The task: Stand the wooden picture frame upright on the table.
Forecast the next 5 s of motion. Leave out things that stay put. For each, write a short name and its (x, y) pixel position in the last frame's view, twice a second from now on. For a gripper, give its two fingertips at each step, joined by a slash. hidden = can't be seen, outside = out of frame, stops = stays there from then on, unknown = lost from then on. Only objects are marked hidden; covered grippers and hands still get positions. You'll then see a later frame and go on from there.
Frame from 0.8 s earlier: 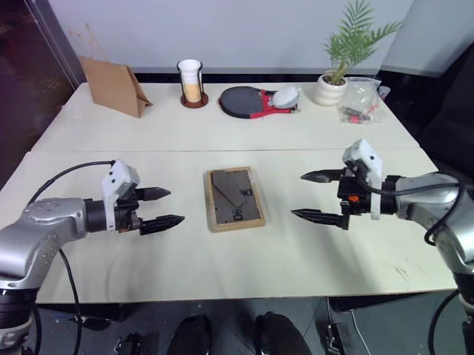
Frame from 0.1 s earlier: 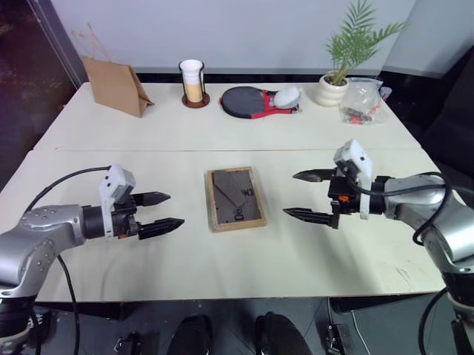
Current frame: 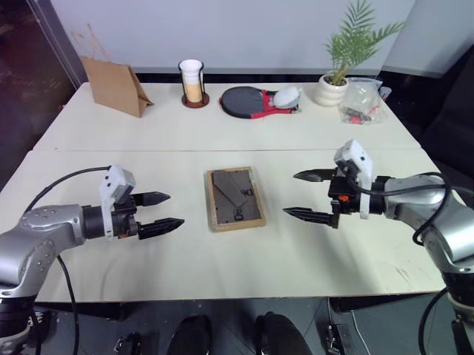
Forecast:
wooden picture frame: (234, 199) (234, 199) (234, 199) (228, 206) (223, 211) (216, 211) (212, 210) (214, 187) (224, 172) stops
left gripper: (171, 197)/(185, 221) (179, 193)/(184, 200) (205, 211)/(207, 212) (189, 218)/(192, 220) (176, 214)/(185, 219) (189, 220)/(197, 217) (199, 224)/(205, 217) (199, 206)/(203, 200) (208, 195)/(213, 188) stops
right gripper: (293, 176)/(282, 210) (289, 179)/(281, 195) (264, 201)/(263, 203) (259, 208)/(258, 210) (260, 212)/(259, 214) (246, 220)/(246, 222) (236, 226)/(236, 228) (261, 199)/(260, 201) (237, 144)/(224, 175) (227, 146)/(214, 178) (234, 144)/(221, 178)

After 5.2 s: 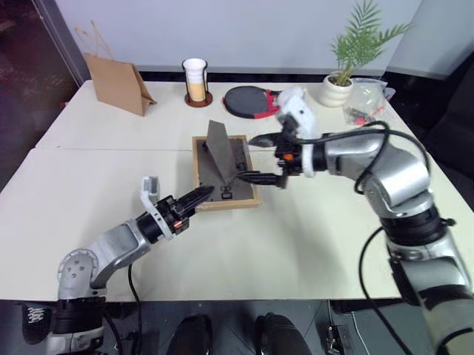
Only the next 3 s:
wooden picture frame: (225, 172) (230, 171) (230, 172) (235, 181) (231, 166) (229, 177) (228, 185)
left gripper: (210, 193)/(215, 186) (214, 193)/(218, 186) (216, 195)/(220, 188) (170, 199)/(179, 195) (137, 184)/(154, 194) (140, 179)/(159, 194) (147, 181)/(164, 197)
right gripper: (247, 142)/(234, 176) (261, 136)/(262, 168) (230, 146)/(238, 167) (236, 158)/(239, 167) (237, 172)/(233, 184) (238, 190)/(233, 202) (238, 195)/(236, 215)

